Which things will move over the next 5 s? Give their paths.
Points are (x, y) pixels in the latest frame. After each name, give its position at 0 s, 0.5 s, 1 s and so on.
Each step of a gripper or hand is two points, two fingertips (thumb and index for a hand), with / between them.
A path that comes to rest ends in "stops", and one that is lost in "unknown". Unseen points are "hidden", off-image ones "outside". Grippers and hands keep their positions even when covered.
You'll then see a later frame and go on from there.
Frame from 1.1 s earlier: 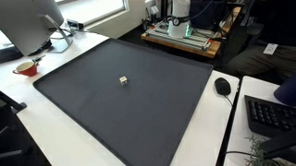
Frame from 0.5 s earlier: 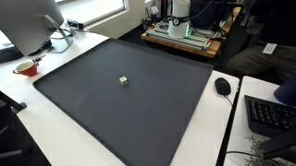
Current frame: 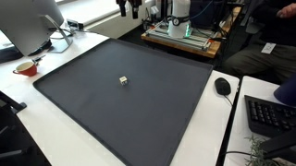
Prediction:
seated person's hand: (278, 14)/(281, 17) outside outside (278, 10)/(282, 13) (279, 16)/(284, 19) (281, 15)/(286, 18) (280, 14)/(285, 18) (280, 13)/(285, 17) (281, 12)/(286, 15) (281, 6)/(287, 9) (280, 5)/(285, 7)
gripper: (123, 16)/(134, 18) (126, 42)/(134, 49) (127, 47)/(136, 55) (126, 62)/(135, 71) (121, 66)/(129, 74) (124, 74)/(130, 83) (126, 75)/(132, 84) (125, 76)/(129, 83) (125, 78)/(127, 82) (123, 77)/(126, 80) (122, 75)/(124, 79)

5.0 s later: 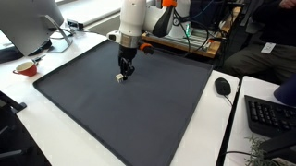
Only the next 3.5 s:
seated person's hand: (280, 5)/(285, 7) (280, 6)/(286, 8) (280, 8)/(285, 11) (279, 11)/(285, 15) (279, 11)/(285, 14) outside outside outside
gripper: (122, 75)/(124, 79) (122, 76)/(124, 79) (122, 76)/(124, 79) (122, 76)/(124, 79) (124, 78)/(127, 81) (123, 75)/(128, 83) (129, 61)/(138, 67) (118, 36)/(127, 36)

